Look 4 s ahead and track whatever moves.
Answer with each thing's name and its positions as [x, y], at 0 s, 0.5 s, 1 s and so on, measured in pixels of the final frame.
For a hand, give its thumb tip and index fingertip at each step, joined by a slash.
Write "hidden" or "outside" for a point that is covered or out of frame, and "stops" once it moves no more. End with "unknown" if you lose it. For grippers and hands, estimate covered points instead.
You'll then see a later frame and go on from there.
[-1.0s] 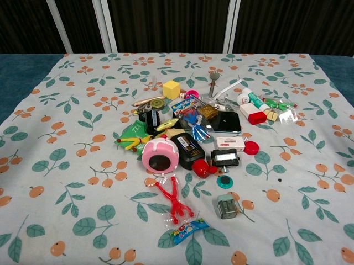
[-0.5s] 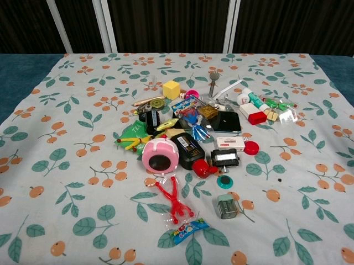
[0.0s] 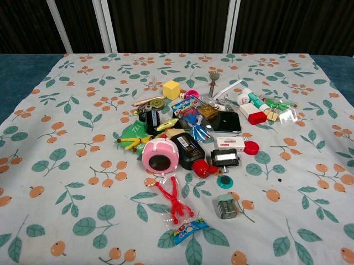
pink round toy cake: [160, 156] [160, 156] [160, 156] [160, 156] [159, 156] [155, 156] [156, 157] [163, 141] [174, 114]
yellow snack packet: [167, 125] [167, 125] [167, 125] [167, 125] [167, 125] [166, 125] [161, 125] [152, 121] [152, 122]
right robot hand: outside [346, 125]/[316, 60] [251, 132]/[221, 78] [202, 153]/[178, 106] [177, 160]/[161, 125] [146, 163]/[148, 134] [147, 165]/[148, 139] [153, 147]/[157, 122] [164, 118]/[170, 93]

